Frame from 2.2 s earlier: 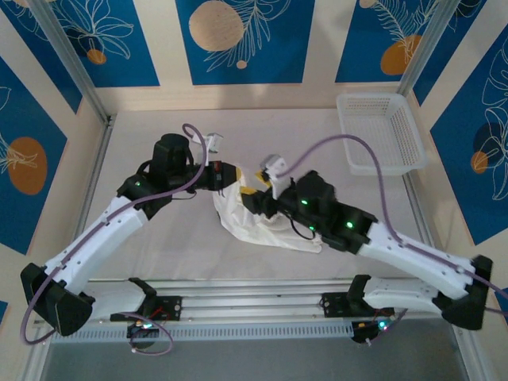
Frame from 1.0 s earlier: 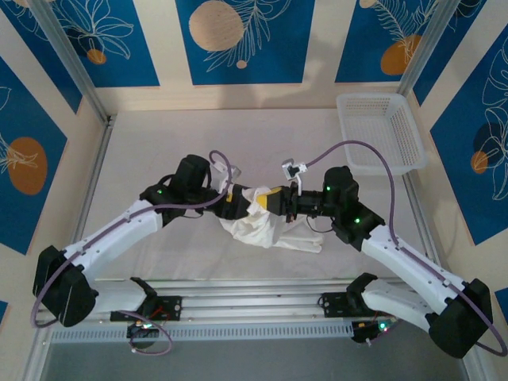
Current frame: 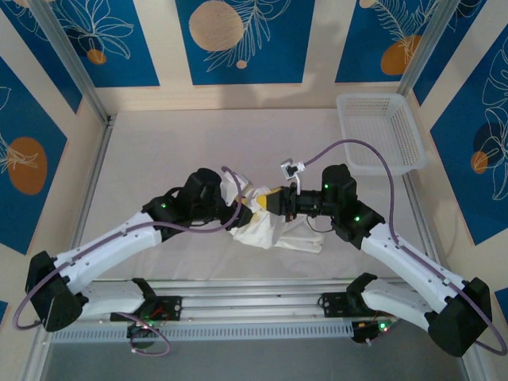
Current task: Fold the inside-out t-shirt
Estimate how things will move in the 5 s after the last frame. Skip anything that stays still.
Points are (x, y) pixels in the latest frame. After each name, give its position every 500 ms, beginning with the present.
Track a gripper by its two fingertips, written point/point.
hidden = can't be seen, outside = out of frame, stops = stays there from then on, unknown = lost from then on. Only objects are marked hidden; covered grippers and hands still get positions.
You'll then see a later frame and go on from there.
robot's left gripper: (245, 203)/(253, 211) (240, 199)/(247, 204) (253, 204)/(257, 209) (248, 191)/(248, 191) (254, 195)/(254, 195) (254, 195)/(254, 195) (236, 194)/(242, 196) (238, 206)/(247, 213) (242, 198)/(259, 206) (251, 192)/(251, 192) (253, 197)/(264, 204)
robot's right gripper: (258, 198)/(258, 198) (257, 202)/(257, 202) (256, 203)/(256, 203) (278, 192)/(283, 192) (263, 203)/(272, 196) (258, 194)/(263, 190) (269, 194)/(269, 194) stops

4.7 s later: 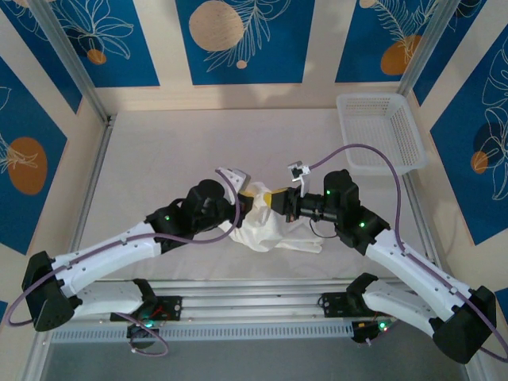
robot's left gripper: (252, 196)/(252, 196) (248, 194)/(257, 198) (247, 188)/(247, 188) (242, 187)/(242, 187) (253, 202)/(263, 207) (261, 194)/(261, 194) (263, 195)/(263, 195) (262, 196)/(262, 196) (239, 196)/(244, 197) (238, 199)/(253, 215) (236, 188)/(257, 212)
robot's right gripper: (265, 196)/(266, 196) (266, 196)/(266, 196) (266, 197)/(266, 196) (288, 198)/(288, 198) (277, 201)/(278, 201) (294, 202)/(297, 202) (285, 208)/(299, 209) (280, 202)/(281, 202) (272, 194)/(272, 194) (265, 193)/(265, 193) (264, 196)/(265, 196)

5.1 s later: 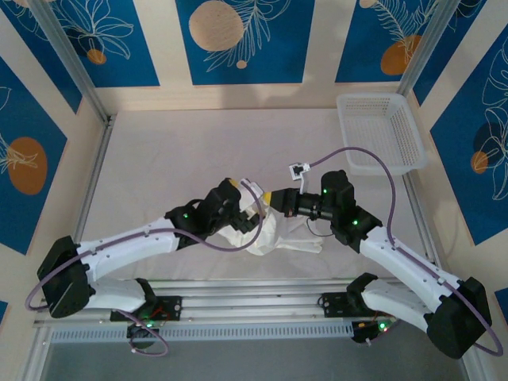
white t-shirt: (264, 223) (263, 222) (261, 220) (261, 221) (262, 221) (260, 223) (251, 227) (252, 229) (242, 233) (232, 238) (228, 235)
robot's left gripper: (238, 186)/(259, 210) (241, 177)/(242, 177) (250, 180)/(250, 180) (254, 184)/(254, 184) (254, 184)/(254, 184) (249, 188)/(249, 188) (157, 205)/(175, 203) (227, 190)/(249, 194) (237, 213)/(239, 214) (205, 209)/(218, 210) (231, 217)/(245, 219)
robot's right gripper: (264, 196)/(265, 196) (267, 197)/(267, 197) (275, 202)/(283, 201) (261, 200)/(276, 195) (277, 207)/(288, 211) (275, 228)/(276, 228) (257, 200)/(268, 199) (275, 199)/(291, 203) (285, 206)/(290, 208) (297, 204)/(299, 205) (252, 202)/(268, 202)

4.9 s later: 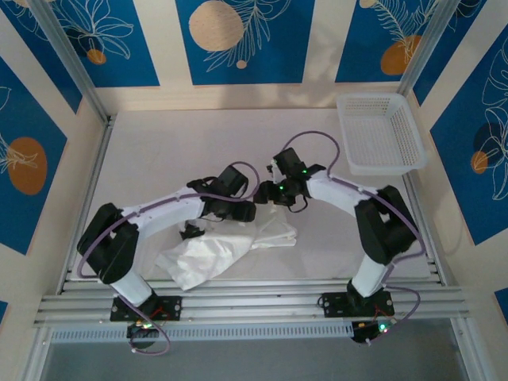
white t-shirt: (224, 241) (246, 212) (259, 197) (262, 203) (263, 204) (267, 210) (269, 216) stops
robot's left gripper: (234, 212)/(250, 214) (227, 200)/(227, 200) (183, 224)/(192, 224) (209, 193)/(228, 195) (247, 189)/(247, 189) (247, 175)/(247, 175) (237, 196)/(251, 199) (243, 215)/(245, 216) (224, 210)/(229, 211) (243, 183)/(258, 190) (258, 191)/(269, 197)
robot's right gripper: (257, 200)/(272, 201) (277, 193)/(278, 193) (327, 218)/(334, 224) (273, 183)/(288, 185) (280, 192)/(281, 192) (298, 220)/(299, 220) (289, 209)/(301, 210) (261, 196)/(271, 194) (295, 176)/(296, 177) (278, 191)/(279, 191) (283, 172)/(284, 172)

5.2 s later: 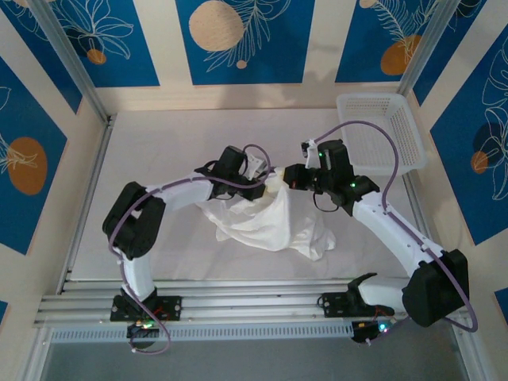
white t-shirt: (268, 214) (274, 217) (273, 217) (271, 217) (273, 219) stops
robot's left gripper: (264, 191)/(265, 191) (269, 179)/(270, 179) (268, 183)/(269, 183) (252, 177)/(254, 178) (225, 184)/(236, 187) (251, 200)/(264, 206) (268, 187)/(268, 187) (272, 184)/(272, 184) stops
robot's right gripper: (284, 173)/(285, 173) (302, 189)/(313, 191) (267, 196)/(285, 182) (265, 193)/(265, 193) (270, 192)/(271, 191) (272, 191)/(273, 190) (288, 188)/(289, 188) (297, 185)/(304, 181) (269, 199)/(280, 183) (267, 200)/(277, 185) (274, 197)/(280, 189)

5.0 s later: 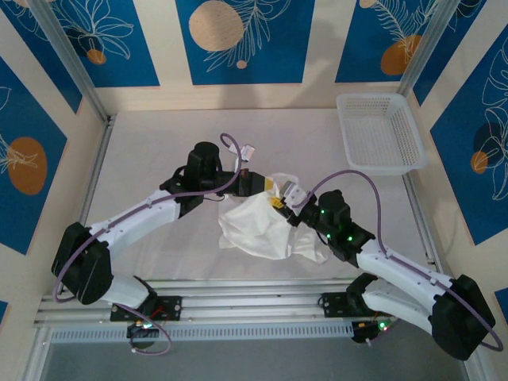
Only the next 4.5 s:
robot's left gripper: (272, 185)/(272, 185) (272, 185)/(272, 185) (267, 185)/(267, 185) (250, 179)/(254, 179) (259, 189)/(267, 195) (271, 193)/(272, 193) (276, 179)/(276, 179) (277, 180)/(277, 180) (264, 172)/(264, 172) (252, 181)/(257, 181)
robot's right gripper: (274, 197)/(280, 189) (278, 193)/(283, 187) (280, 193)/(280, 193) (274, 191)/(275, 191) (275, 188)/(275, 188) (277, 191)/(277, 191) (288, 187)/(296, 187) (280, 193)/(294, 191) (303, 193)/(314, 195) (294, 196)/(294, 196)

